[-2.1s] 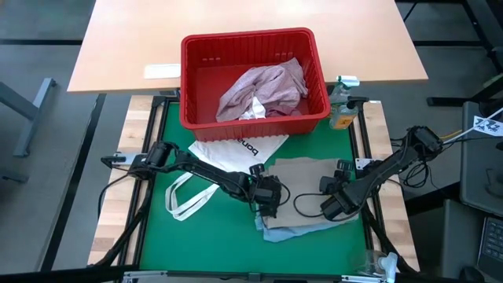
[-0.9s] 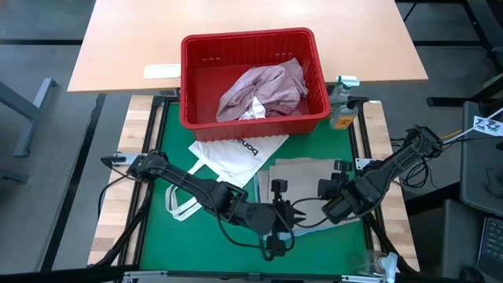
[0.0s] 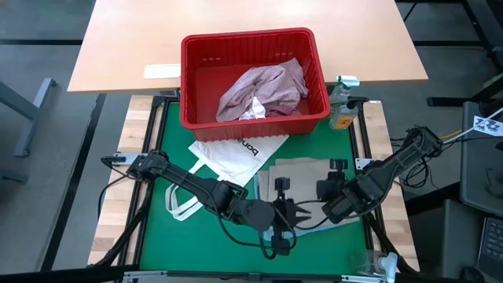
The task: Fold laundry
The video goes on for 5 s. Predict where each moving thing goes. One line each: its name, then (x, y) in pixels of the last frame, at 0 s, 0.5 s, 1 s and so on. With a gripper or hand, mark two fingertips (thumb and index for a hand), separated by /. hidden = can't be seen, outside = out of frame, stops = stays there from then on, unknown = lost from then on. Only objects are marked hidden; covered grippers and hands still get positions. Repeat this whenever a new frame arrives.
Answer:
pink towel: (264, 91) (264, 91) (264, 91) (264, 91) (264, 91) (264, 91) (264, 91) (264, 91) (264, 90) (265, 87) (275, 80)
human hand on the right: outside outside outside (311, 274)/(327, 266) (296, 254)/(312, 248) (291, 252)/(308, 246) (289, 252)/(305, 246) (290, 253)/(305, 246) (288, 254)/(302, 246) (284, 254)/(297, 245) outside
robot's left gripper: (311, 214)/(311, 217) (291, 146)/(291, 149) (268, 111)/(269, 114) (269, 118)/(270, 120) stops
robot's right gripper: (327, 188)/(327, 180) (306, 153)/(307, 145) (290, 101)/(293, 93) (288, 67)/(293, 63) (283, 71)/(288, 69) (280, 76)/(286, 73) (279, 85)/(284, 82) (281, 84)/(281, 84) (280, 84)/(280, 84) (268, 74)/(268, 74) (261, 46)/(261, 46)

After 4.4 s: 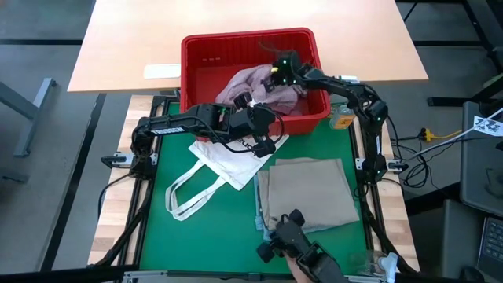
pink towel: (263, 89) (273, 82) (283, 75) (292, 69) (296, 71) (299, 72) (301, 73) (299, 73) (294, 73) (284, 75) (294, 100)
robot's left gripper: (270, 119)/(271, 121) (270, 119)/(271, 121) (265, 109)/(266, 112) (254, 88)/(255, 90) (251, 89)/(252, 91) (261, 84)/(265, 91) (267, 81)/(271, 86) (270, 86)/(271, 86) (254, 64)/(254, 64) (222, 48)/(222, 48) (219, 80)/(219, 80)
robot's right gripper: (270, 78)/(270, 78) (260, 52)/(260, 52) (278, 28)/(278, 28) (307, 19)/(307, 19) (318, 23)/(318, 23) (318, 26)/(318, 26) (318, 27)/(318, 27) (318, 27)/(318, 27) (325, 24)/(325, 24) (356, 6)/(356, 6) (381, 36)/(381, 36)

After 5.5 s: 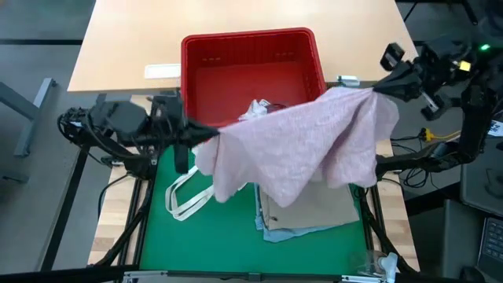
pink towel: (301, 143) (310, 156) (308, 166) (294, 173) (291, 175) (291, 175) (291, 175) (291, 175) (289, 174) (285, 168) (279, 161)
robot's left gripper: (219, 133)/(219, 133) (216, 177)/(216, 177) (221, 181)/(221, 181) (235, 178)/(235, 179) (243, 188)/(243, 189) (244, 198)/(244, 199) (244, 193)/(246, 199) (247, 191)/(249, 202) (234, 184)/(234, 184) (227, 167)/(227, 167) (223, 151)/(223, 151)
robot's right gripper: (378, 81)/(378, 81) (366, 100)/(366, 100) (342, 117)/(342, 117) (325, 139)/(325, 139) (312, 140)/(312, 140) (311, 141)/(311, 141) (312, 142)/(312, 142) (312, 142)/(312, 142) (310, 138)/(310, 138) (304, 112)/(304, 112) (318, 105)/(318, 105)

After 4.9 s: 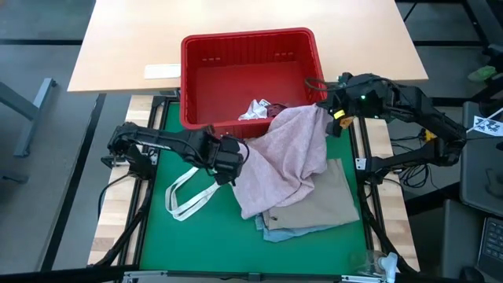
robot's left gripper: (223, 153)/(223, 153) (221, 142)/(222, 144) (219, 138)/(223, 146) (226, 144)/(230, 152) (228, 146)/(232, 154) (236, 149)/(240, 157) (254, 176)/(258, 185) (257, 209)/(260, 217) (258, 206)/(261, 214) (251, 197)/(254, 202) (253, 198)/(253, 199)
robot's right gripper: (316, 104)/(316, 104) (314, 106)/(316, 102) (316, 126)/(317, 118) (320, 171)/(318, 163) (315, 166)/(316, 158) (307, 166)/(308, 160) (309, 162)/(309, 161) (310, 159)/(310, 158) (310, 160)/(310, 159) stops

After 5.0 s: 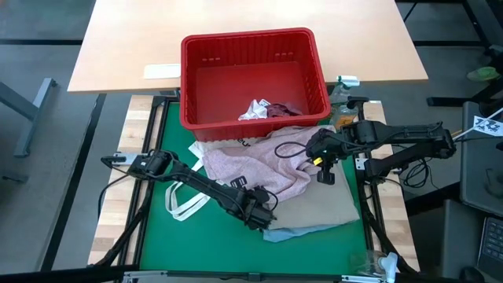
pink towel: (273, 167) (273, 167) (273, 167) (271, 167) (273, 178) (273, 190) (273, 195) (274, 191) stops
robot's left gripper: (253, 198)/(253, 199) (253, 199)/(253, 199) (252, 198)/(252, 198) (234, 193)/(234, 193) (225, 207)/(225, 207) (202, 225)/(202, 225) (187, 234)/(187, 234) (177, 209)/(177, 209) (176, 201)/(181, 204) (179, 198)/(185, 203) (201, 209)/(206, 213)
robot's right gripper: (311, 163)/(311, 163) (311, 170)/(312, 161) (308, 166)/(308, 166) (316, 182)/(316, 182) (334, 197)/(334, 197) (364, 207)/(364, 206) (365, 193)/(364, 193) (360, 196)/(360, 196) (360, 196)/(360, 196) (360, 196)/(360, 196) (347, 179)/(347, 179)

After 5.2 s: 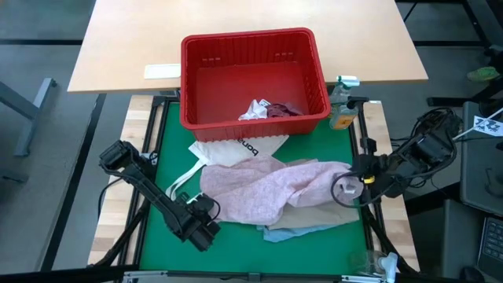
robot's left gripper: (201, 209)/(205, 213) (205, 209)/(208, 213) (205, 210)/(209, 214) (206, 210)/(209, 214) (210, 209)/(213, 212) stops
robot's right gripper: (345, 175)/(345, 174) (345, 160)/(345, 159) (344, 163)/(345, 154) (352, 161)/(353, 153) (347, 201)/(348, 194) (350, 213)/(351, 205) (337, 209)/(338, 201) (335, 203)/(336, 195) (327, 209)/(328, 202) (321, 212)/(321, 212) (332, 189)/(332, 189)

